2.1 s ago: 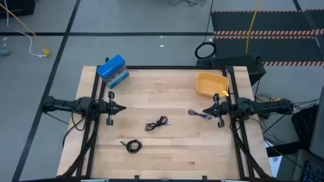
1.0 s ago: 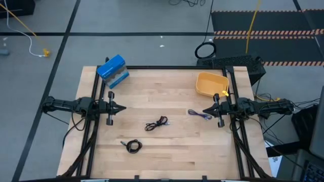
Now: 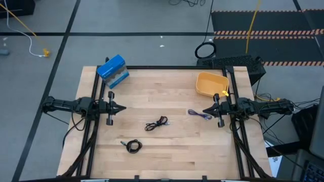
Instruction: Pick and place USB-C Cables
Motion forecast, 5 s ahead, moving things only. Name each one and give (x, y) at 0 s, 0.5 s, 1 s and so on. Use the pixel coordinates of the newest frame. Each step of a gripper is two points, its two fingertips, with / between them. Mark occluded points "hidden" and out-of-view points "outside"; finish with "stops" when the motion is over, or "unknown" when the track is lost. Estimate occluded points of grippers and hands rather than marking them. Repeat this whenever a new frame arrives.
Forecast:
robot's left gripper: (126, 108)/(126, 109) (126, 108)/(126, 109) (126, 108)/(126, 109) (126, 108)/(126, 109) (126, 108)/(126, 109) (126, 108)/(126, 109) (126, 108)/(126, 109) (126, 108)/(126, 109) (126, 108)/(126, 109) (120, 103)/(120, 103) (114, 95)/(114, 95)
robot's right gripper: (202, 112)/(202, 112) (202, 112)/(202, 112) (202, 112)/(202, 112) (202, 111)/(202, 111) (203, 111)/(203, 111) (208, 105)/(208, 105) (212, 95)/(212, 95) (216, 87)/(216, 87) (213, 86)/(213, 86) (210, 87)/(210, 87) (210, 87)/(210, 87)

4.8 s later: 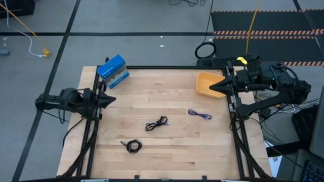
robot's left gripper: (116, 99)/(116, 99) (111, 89)/(111, 89) (110, 83)/(109, 83) (111, 86)/(111, 86) (114, 87)/(114, 87) (129, 94)/(129, 94) (133, 97)/(133, 97) (134, 100)/(134, 100) (142, 108)/(142, 108) (145, 110)/(145, 110) (147, 110)/(147, 110)
robot's right gripper: (210, 87)/(210, 87) (210, 85)/(210, 85) (210, 85)/(210, 85) (208, 86)/(208, 86) (196, 92)/(196, 92) (192, 96)/(192, 96) (194, 100)/(194, 100) (195, 110)/(195, 110) (196, 107)/(196, 107) (199, 112)/(199, 112) (199, 114)/(199, 114)

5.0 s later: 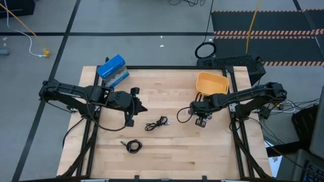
purple bundled cable: (200, 114) (200, 114) (200, 114) (200, 114) (200, 114) (200, 115) (200, 115) (199, 114) (201, 111) (204, 105) (205, 98)
robot's right gripper: (199, 114)/(199, 114) (198, 114)/(198, 114) (198, 115)/(199, 112) (198, 116)/(199, 112) (198, 117)/(199, 112) (198, 115)/(199, 114) (198, 115)/(198, 114) (198, 114)/(198, 114) (198, 112)/(198, 112) (202, 105)/(202, 105) (203, 98)/(203, 97)

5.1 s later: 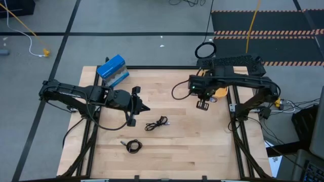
purple bundled cable: (205, 97) (208, 92) (208, 89) (211, 79) (217, 72) (216, 76) (213, 82) (212, 85) (211, 86) stops
robot's right gripper: (202, 96)/(203, 95) (205, 91)/(205, 91) (206, 88)/(206, 88) (210, 79)/(210, 78) (216, 73)/(216, 72) (215, 77)/(216, 76) (212, 83)/(212, 83) (209, 86)/(209, 85) stops

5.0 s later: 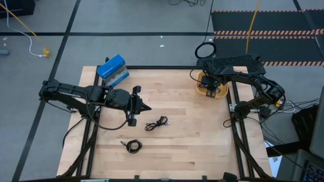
robot's left gripper: (151, 109)/(151, 109) (151, 109)/(151, 109) (152, 108)/(152, 108) (152, 108)/(152, 108) (152, 108)/(152, 108) (152, 108)/(152, 108) (152, 108)/(152, 108) (152, 108)/(152, 109) (150, 117)/(150, 117) (143, 118)/(143, 118) (125, 111)/(125, 112)
robot's right gripper: (209, 87)/(209, 84) (210, 87)/(212, 83) (216, 87)/(218, 83) (219, 83)/(221, 79) (215, 87)/(217, 83) (210, 100)/(211, 95) (208, 101)/(208, 98) (198, 104)/(198, 103) (201, 102)/(201, 102) stops

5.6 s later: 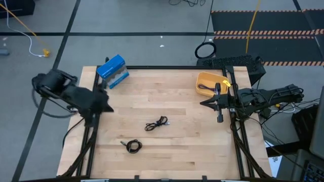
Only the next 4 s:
robot's left gripper: (113, 111)/(113, 111) (118, 134)/(118, 134) (121, 134)/(121, 135) (129, 135)/(129, 136) (133, 138)/(134, 142) (135, 135)/(135, 144) (135, 137)/(135, 144) (136, 138)/(135, 141) (136, 139)/(135, 141)

